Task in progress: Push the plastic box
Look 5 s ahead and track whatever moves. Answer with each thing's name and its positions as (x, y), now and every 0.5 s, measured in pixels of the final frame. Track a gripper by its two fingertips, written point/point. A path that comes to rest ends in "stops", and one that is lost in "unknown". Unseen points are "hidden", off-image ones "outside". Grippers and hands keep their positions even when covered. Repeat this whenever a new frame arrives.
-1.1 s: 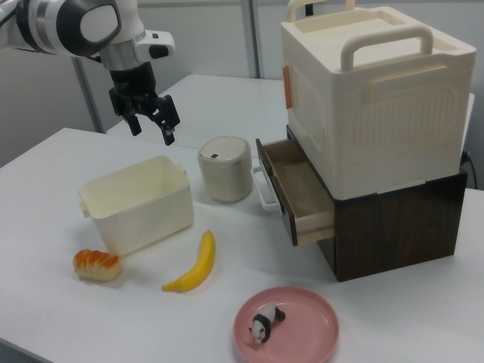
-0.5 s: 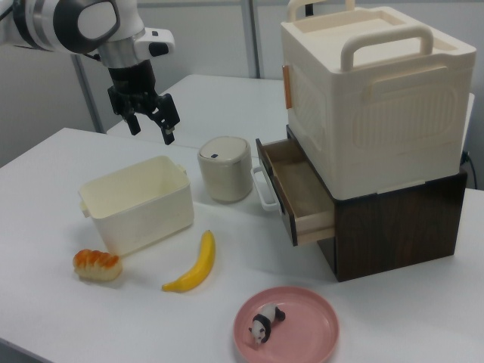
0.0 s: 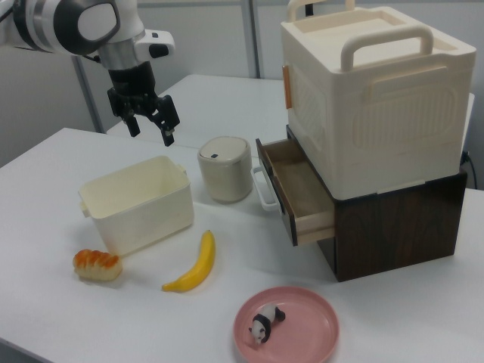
gripper: (170, 144)/(139, 136) (170, 146)/(137, 140) (172, 156)/(131, 160) (177, 162)/(135, 173) (175, 180)/(136, 193) (174, 198)/(136, 210) (183, 196)/(148, 211) (190, 192)/(157, 208) (180, 201)/(146, 215) (178, 200)/(143, 213) (169, 194)/(135, 207)

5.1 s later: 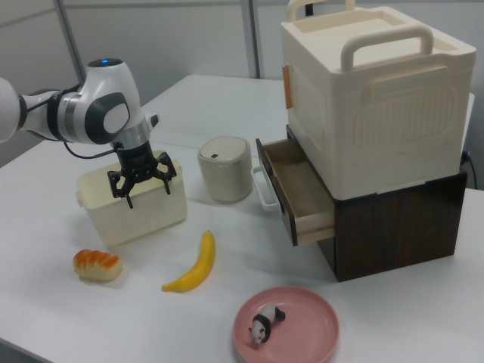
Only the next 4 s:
cream plastic box: (133, 197) (132, 192) (131, 186) stops
gripper: (168, 194)/(134, 207) (165, 187)/(133, 200) (166, 179)/(135, 193) (169, 178)/(136, 192) (163, 167)/(123, 179) (160, 156)/(120, 159) (167, 160)/(135, 153) (174, 159)/(143, 150) (172, 161)/(142, 152)

